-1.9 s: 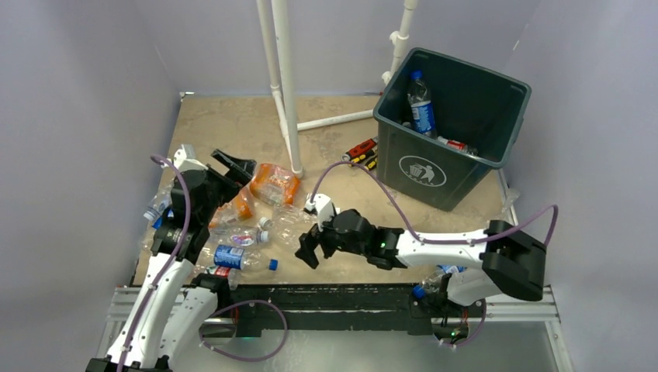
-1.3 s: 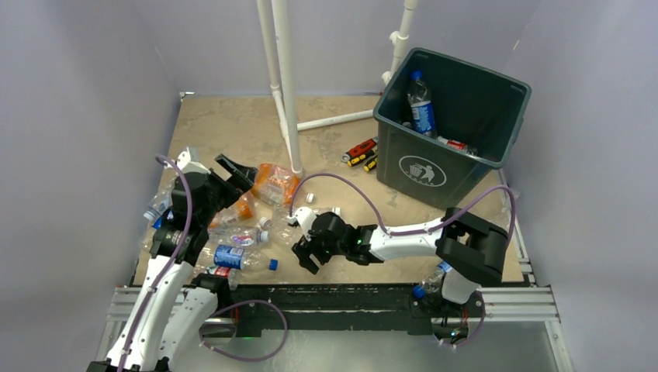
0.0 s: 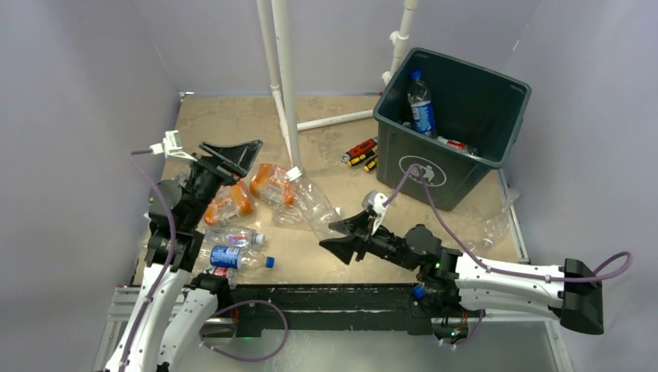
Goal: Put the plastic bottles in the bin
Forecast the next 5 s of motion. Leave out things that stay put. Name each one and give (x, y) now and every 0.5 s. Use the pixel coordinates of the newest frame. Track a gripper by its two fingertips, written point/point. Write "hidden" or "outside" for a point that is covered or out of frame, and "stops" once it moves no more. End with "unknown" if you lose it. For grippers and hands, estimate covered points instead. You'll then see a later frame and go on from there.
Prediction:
large clear bottle: (315, 207) (314, 190) (299, 183) (292, 185) (289, 192) (285, 198) (282, 201) (285, 201) (329, 178) (440, 97) (426, 90)
robot's left gripper: (247, 149)/(260, 141) (276, 154)/(279, 168) (296, 176)/(297, 195) (314, 191)/(314, 203) (309, 190)/(313, 203) (304, 198)/(310, 213) (299, 196)/(306, 213) (297, 198)/(304, 215) (256, 180)/(280, 205) (240, 175)/(266, 189) (269, 176)/(290, 180)
robot's right gripper: (320, 241)/(328, 226) (313, 226)/(319, 211) (297, 222)/(302, 206) (286, 229)/(293, 212) (305, 239)/(318, 209) (295, 194)/(318, 168) (279, 189)/(300, 167) (269, 177)/(276, 170) (321, 157)/(331, 149) (480, 52)/(495, 53) (453, 33)/(469, 36)

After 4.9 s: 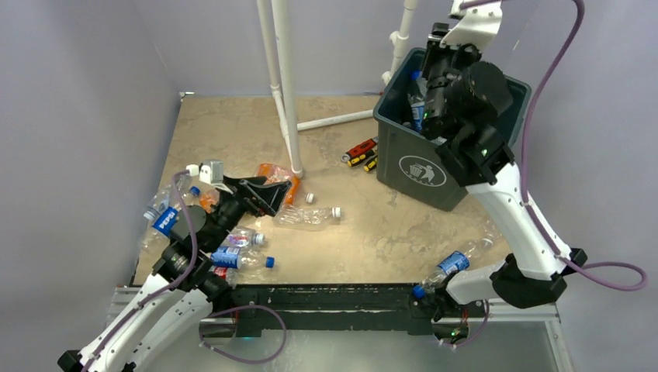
slim clear bottle with white cap: (305, 216) (305, 216) (305, 216) (305, 216) (305, 216) (305, 216) (305, 216) (305, 216) (307, 215) (314, 213) (319, 211)
robot's left gripper: (267, 176)/(289, 181) (270, 176)/(290, 180) (268, 181)/(288, 184) (258, 183)/(278, 183) (236, 191)/(259, 181) (218, 210)/(244, 192) (247, 217)/(272, 204) (265, 220)/(289, 209) (269, 214)/(292, 203) (281, 221)/(293, 215) (291, 229)/(296, 226)
robot's right gripper: (445, 31)/(462, 33) (471, 74)/(484, 79) (446, 98)/(469, 105) (432, 86)/(469, 91) (351, 165)/(369, 137) (313, 225)/(336, 204) (317, 227)/(342, 214) (317, 220)/(343, 211) (323, 224)/(348, 218) (329, 225)/(352, 222) (337, 222)/(359, 229)

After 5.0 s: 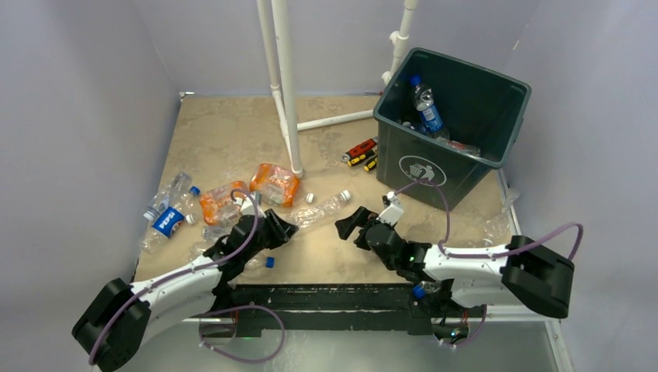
slim clear bottle with white cap: (320, 211) (320, 211) (325, 213) (329, 217) (324, 221) (320, 227) (317, 238) (320, 232) (325, 226) (321, 225) (314, 226)
robot's left gripper: (290, 229)/(296, 226) (273, 211)/(293, 205) (297, 211)/(315, 210) (312, 240)/(327, 243) (306, 234)/(321, 237) (285, 228)/(301, 228) (276, 195)/(294, 197) (291, 175)/(307, 193) (310, 189)/(320, 214) (325, 201)/(330, 216) (325, 204)/(329, 216)
robot's right gripper: (337, 222)/(359, 230) (333, 216)/(352, 230) (337, 214)/(355, 229) (329, 217)/(352, 228) (311, 217)/(335, 221) (314, 224)/(327, 225) (309, 241)/(319, 232) (314, 232)/(322, 219) (320, 227)/(325, 212) (316, 228)/(322, 214) (310, 234)/(320, 211)

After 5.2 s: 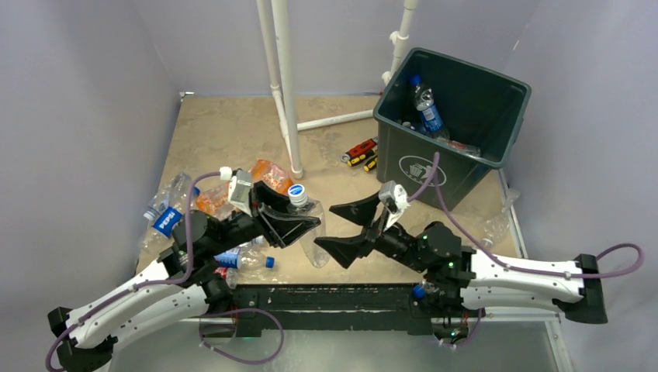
slim clear bottle with white cap: (309, 228) (311, 230) (311, 232) (314, 228) (350, 197) (435, 112) (434, 80) (457, 88) (460, 112) (454, 136) (455, 144)
robot's left gripper: (316, 205)/(320, 218) (320, 209)/(324, 223) (320, 212)/(324, 226) (319, 212)/(323, 226) (265, 186)/(279, 207) (243, 187)/(260, 186) (257, 194)/(274, 186) (257, 201)/(271, 191) (259, 208)/(274, 196) (259, 209)/(275, 196) (253, 205)/(271, 192)
robot's right gripper: (315, 238)/(329, 208) (303, 191)/(323, 164) (293, 207)/(309, 187) (299, 198)/(304, 192) (344, 165)/(354, 158) (447, 71)/(462, 70) (432, 20)/(447, 22) (498, 49)/(510, 55) (487, 78)/(497, 84) (468, 66)/(500, 85) (454, 43)/(490, 46)

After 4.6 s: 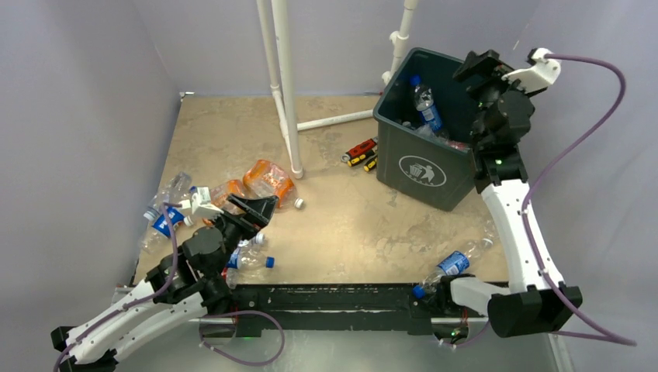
orange-label bottle with white cap: (271, 185) (271, 185) (271, 185) (271, 185) (271, 185) (272, 184) (271, 189) (274, 205) (290, 212) (299, 211) (312, 214)
robot's left gripper: (260, 209)/(277, 197) (245, 203)/(263, 190) (221, 208)/(247, 191) (237, 223)/(267, 208) (241, 222)/(265, 207) (239, 221)/(264, 207) (236, 221)/(262, 208) (223, 204)/(251, 194) (248, 193)/(275, 195) (235, 174)/(262, 197) (276, 170)/(293, 210)
robot's right gripper: (473, 52)/(506, 72) (436, 62)/(470, 52) (340, 188)/(359, 167) (310, 234)/(330, 215) (299, 223)/(317, 210) (288, 212)/(303, 200) (298, 209)/(305, 203) (311, 229)/(316, 221) (330, 230)/(335, 220) (336, 225)/(342, 217) (352, 231)/(359, 226)

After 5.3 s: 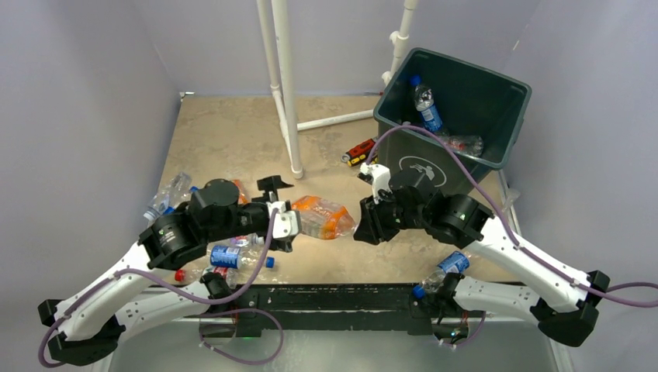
orange-label bottle with white cap: (322, 219) (313, 211) (315, 210) (327, 205) (332, 218) (331, 217) (334, 212) (406, 108) (479, 78) (485, 108) (473, 118)
robot's left gripper: (295, 187)/(302, 228) (315, 210)/(313, 245) (318, 215)/(318, 227) (320, 207)/(324, 220) (323, 216)/(327, 228) (323, 215)/(327, 226) (304, 196)/(321, 228) (234, 188)/(253, 215) (261, 196)/(281, 220) (259, 197)/(277, 217) (261, 197)/(279, 213)
robot's right gripper: (356, 235)/(363, 230) (348, 226)/(355, 221) (350, 222)/(356, 216) (361, 212)/(377, 182) (342, 189)/(356, 163) (331, 190)/(339, 175) (333, 181)/(338, 172) (448, 59)/(461, 57) (494, 37)/(507, 44) (495, 72)/(507, 79) (485, 22)/(519, 46)

